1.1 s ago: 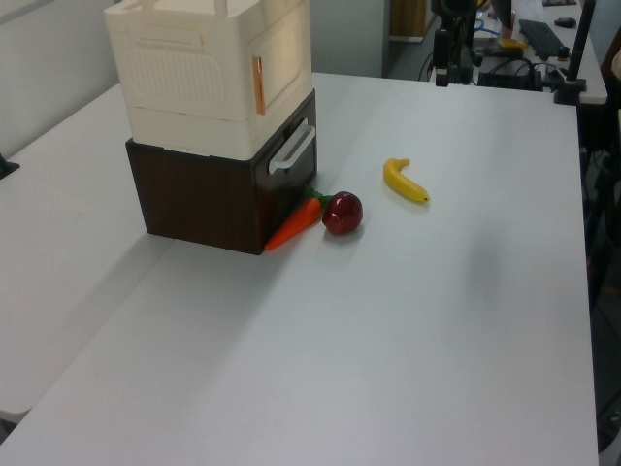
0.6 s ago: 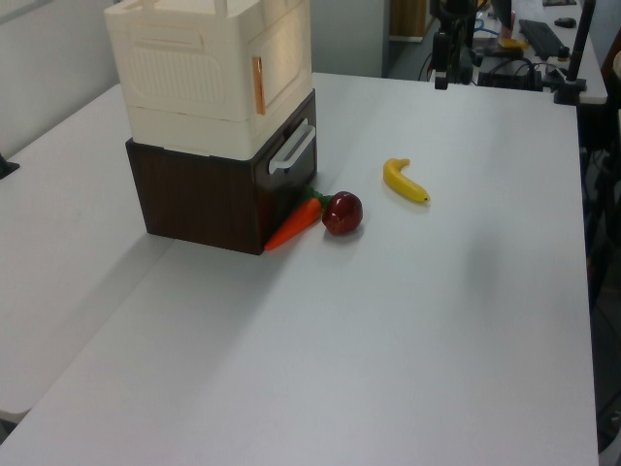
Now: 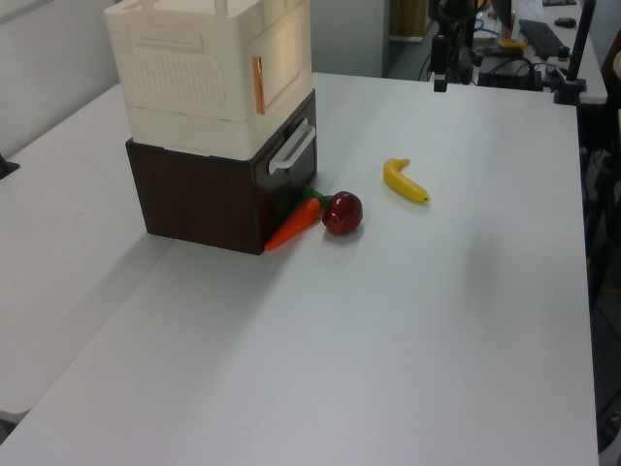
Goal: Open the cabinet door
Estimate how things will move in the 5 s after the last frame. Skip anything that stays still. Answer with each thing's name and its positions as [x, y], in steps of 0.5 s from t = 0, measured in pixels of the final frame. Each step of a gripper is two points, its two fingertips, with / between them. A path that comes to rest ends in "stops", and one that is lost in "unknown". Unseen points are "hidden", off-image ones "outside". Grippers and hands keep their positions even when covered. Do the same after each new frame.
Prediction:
gripper: [450, 75]/[439, 96] [449, 74]/[437, 96] [399, 49]/[385, 67] [333, 51]/[318, 70] [290, 63]/[273, 80] [272, 67]/[257, 85] [264, 72]/[254, 86] [258, 77]/[251, 86] [255, 80]/[253, 83] [256, 79]/[254, 83] [270, 80]/[268, 83]

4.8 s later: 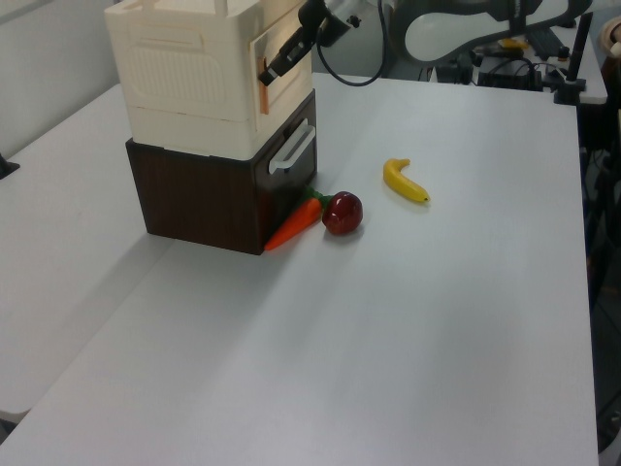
cream cabinet door with copper handle: [280, 62] [287, 63] [298, 64] [307, 64] [311, 64] [313, 63] [315, 63] [336, 58] [360, 50] [367, 43] [368, 38]
gripper: [261, 80]/[258, 83] [274, 81]/[272, 84] [309, 77]/[298, 93] [356, 69]/[342, 90] [355, 17]/[339, 34] [301, 10]/[284, 25] [290, 36]/[274, 54] [304, 62]/[290, 83] [343, 75]/[330, 97] [391, 77]/[376, 98] [425, 83]/[410, 104]

